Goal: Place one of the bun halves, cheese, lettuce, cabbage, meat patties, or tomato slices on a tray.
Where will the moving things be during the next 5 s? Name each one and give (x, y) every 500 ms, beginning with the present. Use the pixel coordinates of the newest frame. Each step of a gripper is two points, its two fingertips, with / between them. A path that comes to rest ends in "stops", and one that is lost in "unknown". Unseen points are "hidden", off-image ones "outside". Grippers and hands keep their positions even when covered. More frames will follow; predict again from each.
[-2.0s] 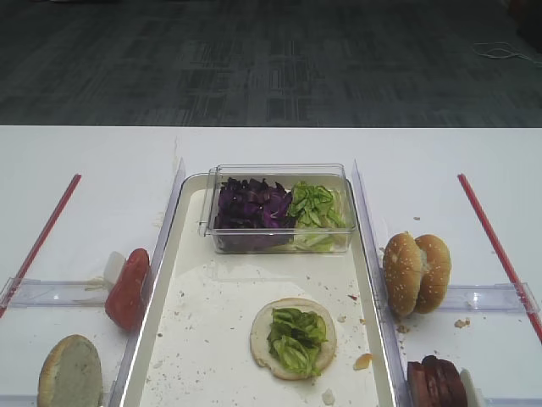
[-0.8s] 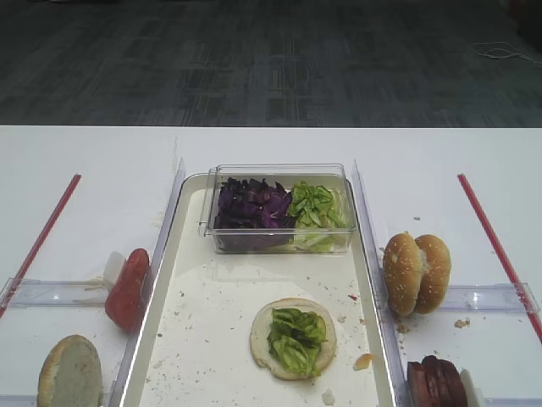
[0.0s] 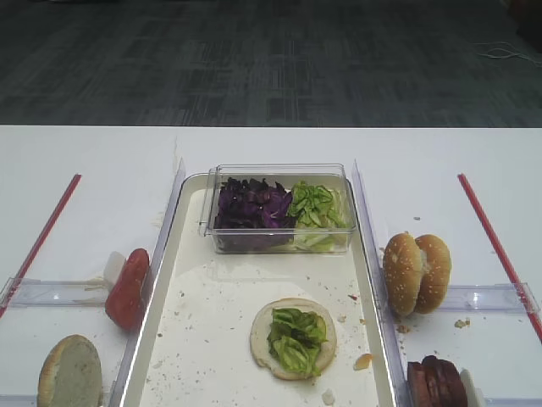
robot's left gripper: outside outside outside outside outside/(21, 272) outside/(39, 258) (65, 254)/(114, 264) (120, 268)/(167, 283) (130, 274)/(174, 287) (134, 286)/(174, 298) (133, 283)/(161, 292)

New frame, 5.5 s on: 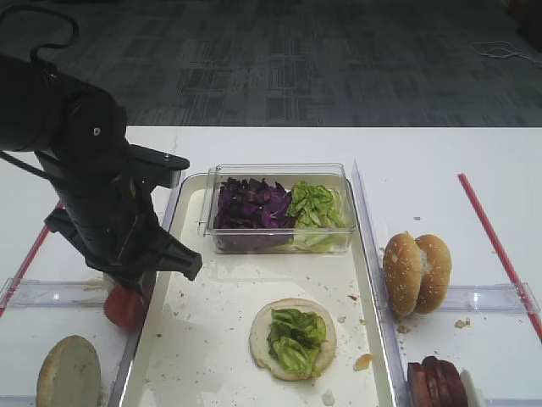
red tomato slice: (134, 289) (134, 289) (134, 289) (134, 289) (135, 283) (155, 282) (265, 292) (292, 287) (296, 308) (295, 321) (292, 325)
robot's left gripper: (139, 284)/(149, 288) (141, 285)/(146, 286) (141, 285)/(145, 286) (141, 285)/(145, 286) (140, 271)/(144, 273) (159, 273)/(163, 274) (286, 283)/(290, 283) (298, 279)/(302, 279) (307, 307)/(311, 307) (301, 311)/(305, 310) (288, 313)/(318, 307)

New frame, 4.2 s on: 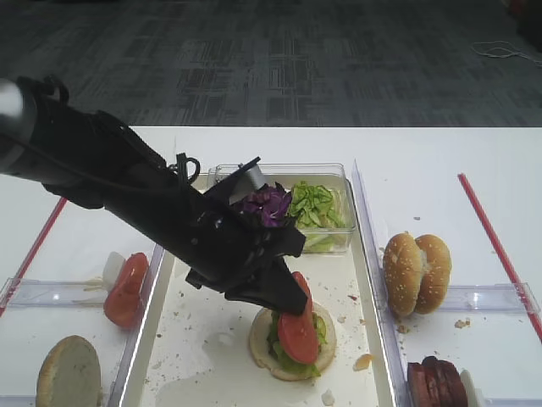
red tomato slice: (297, 318) (294, 323) (290, 328) (286, 330) stops
robot's left gripper: (303, 312)/(306, 312) (297, 311)/(310, 308) (282, 315)/(322, 308) (273, 306)/(313, 296) (261, 301)/(300, 288) (265, 258)/(305, 246) (197, 282)/(240, 285) (178, 284)/(222, 290) (176, 252)/(221, 258) (116, 249)/(163, 261) (45, 235)/(96, 236)

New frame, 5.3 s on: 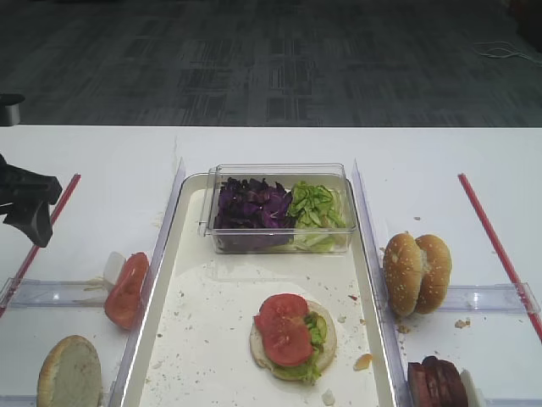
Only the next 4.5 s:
robot's left gripper: outside/(39, 237) outside/(27, 247) outside outside outside outside stops

